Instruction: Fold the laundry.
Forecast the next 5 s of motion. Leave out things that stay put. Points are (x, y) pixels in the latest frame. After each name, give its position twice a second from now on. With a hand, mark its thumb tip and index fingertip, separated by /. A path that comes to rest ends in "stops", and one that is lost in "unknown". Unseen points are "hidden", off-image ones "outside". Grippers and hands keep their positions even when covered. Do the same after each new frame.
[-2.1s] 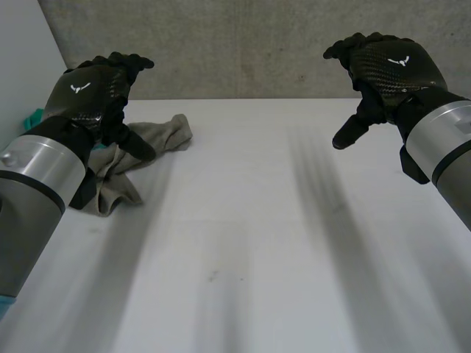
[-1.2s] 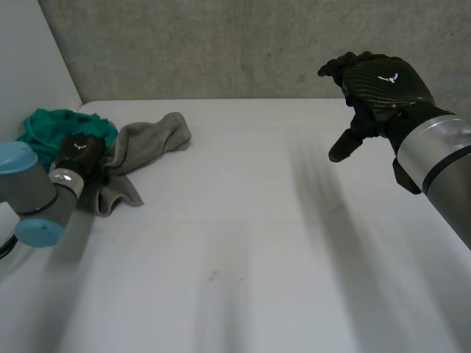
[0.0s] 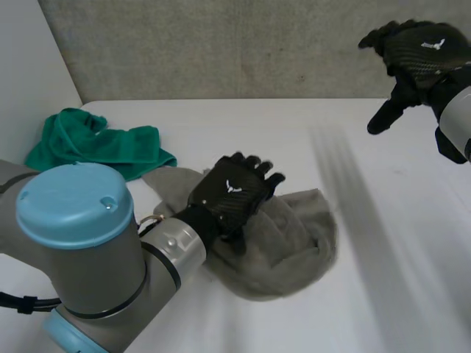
grey towel: (252, 232) (252, 232) (253, 226) (239, 211) (216, 191) (192, 172) (234, 174) (261, 113) (257, 116) (245, 193) (245, 193)
left robot hand: (240, 251)/(283, 177) (169, 259)/(189, 193) (178, 228)/(194, 187) (174, 175)/(186, 145) (167, 126)/(174, 102) (159, 77)/(162, 59) (141, 120)/(143, 103) (121, 65)/(125, 53) (126, 93)/(135, 74) (145, 231)/(160, 195) (127, 272)/(142, 227)
right robot hand: (372, 129)/(361, 45) (356, 253)/(306, 199) (346, 242)/(305, 203) (337, 224)/(307, 194) (325, 224)/(303, 198) (313, 224)/(300, 201) (401, 151)/(374, 120) outside outside (374, 221)/(350, 185) (376, 224)/(353, 193)

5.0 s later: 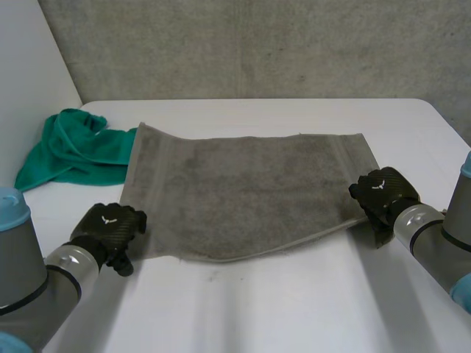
left robot hand: (127, 272)/(142, 227) (122, 259)/(133, 224) (118, 250)/(130, 218) (115, 244)/(127, 214) (115, 246)/(128, 220) (115, 248)/(128, 226) (110, 247)/(124, 222) (103, 245)/(119, 214) (108, 248)/(122, 217) (113, 251)/(126, 221) (118, 253)/(130, 226)
right robot hand: (376, 224)/(353, 193) (375, 225)/(352, 193) (376, 224)/(353, 192) (376, 223)/(353, 191) (376, 223)/(352, 192) (375, 223)/(351, 192) (380, 221)/(354, 188) (385, 220)/(358, 183) (383, 226)/(356, 189) (381, 231)/(354, 195) (380, 235)/(352, 199)

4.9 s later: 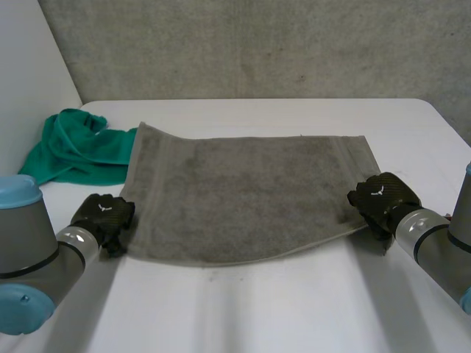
grey towel: (247, 195) (247, 193) (258, 209) (276, 226) (278, 211) (278, 211) (279, 211) (298, 214) (340, 219) (341, 219) (345, 220)
left robot hand: (118, 253)/(130, 224) (111, 248)/(125, 226) (104, 248)/(123, 222) (125, 228)/(145, 192) (145, 186)/(159, 137) (135, 196)/(152, 129) (141, 213)/(155, 147) (140, 214)/(155, 147) (140, 216)/(155, 150) (141, 217)/(157, 151) (141, 214)/(156, 147)
right robot hand: (380, 235)/(352, 199) (383, 237)/(355, 200) (402, 244)/(373, 212) (403, 219)/(380, 195) (397, 170)/(380, 135) (439, 185)/(418, 131) (421, 237)/(407, 199) (444, 224)/(433, 195) outside outside outside

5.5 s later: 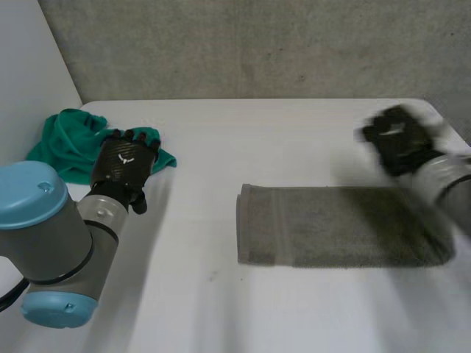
grey towel: (349, 221) (327, 224) (322, 224) (322, 224) (317, 225) (279, 226) (281, 226) (281, 225) (281, 220) (296, 201) (319, 183)
left robot hand: (141, 210)/(156, 143) (175, 208)/(196, 138) (184, 214)/(208, 144) (188, 222)/(212, 151) (188, 214)/(210, 141) (204, 194)/(220, 119) (246, 244)/(266, 177) (240, 192)/(272, 108) (242, 209)/(280, 125) (247, 201)/(286, 115) (252, 195)/(292, 109)
right robot hand: (389, 169)/(363, 134) (392, 223)/(364, 168) (395, 244)/(371, 193) (397, 258)/(379, 217) (371, 236)/(357, 198) (280, 238)/(245, 180) (309, 252)/(291, 194) (333, 244)/(323, 182) (321, 263)/(313, 207) (336, 221)/(324, 173) (358, 187)/(344, 146)

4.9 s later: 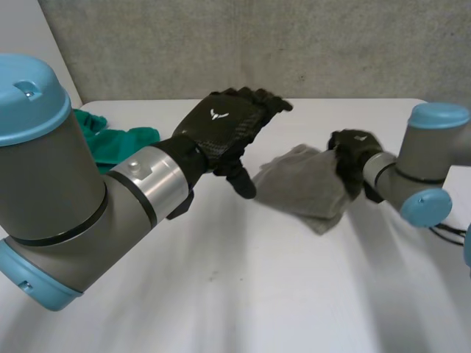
grey towel: (308, 185) (365, 176) (423, 167) (444, 164) stops
green towel: (90, 152) (90, 152) (90, 152) (90, 152) (90, 152) (90, 152) (91, 150) (124, 167) (217, 245) (235, 261) (234, 259)
left robot hand: (250, 194)/(290, 107) (261, 198)/(301, 114) (271, 202)/(311, 120) (271, 192)/(312, 105) (165, 169)/(186, 98) (96, 173)/(112, 120) (86, 164)/(95, 131) (125, 170)/(138, 137) (189, 208)/(222, 140) (214, 225)/(254, 168) (229, 224)/(270, 174)
right robot hand: (348, 188)/(332, 146) (399, 187)/(391, 147) (450, 186)/(450, 148) outside (309, 216)/(271, 149) (320, 263)/(277, 199) (346, 273)/(307, 206) (369, 255)/(333, 184) (387, 239)/(355, 170) (349, 277)/(322, 209) (324, 260)/(309, 217)

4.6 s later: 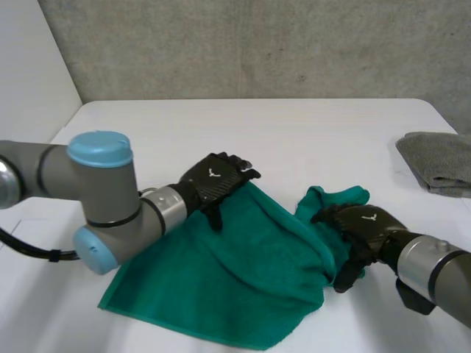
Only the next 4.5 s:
green towel: (235, 261) (234, 259) (240, 233) (246, 206) (250, 184) (247, 178) (244, 173) (239, 157) (258, 210) (237, 46)
left robot hand: (217, 227)/(258, 175) (233, 224)/(273, 174) (211, 222)/(244, 174) (190, 220)/(216, 174) (174, 213)/(194, 167) (181, 180)/(201, 133) (189, 148)/(208, 98) (163, 118)/(177, 70) (158, 194)/(171, 163) (92, 0)/(99, 0)
right robot hand: (339, 288)/(313, 219) (320, 254)/(308, 217) (321, 241)/(301, 207) (323, 227)/(294, 198) (323, 217)/(292, 190) (322, 214)/(303, 188) (320, 212)/(315, 186) (340, 171)/(338, 144) (394, 191)/(353, 160) (383, 9)/(372, 0)

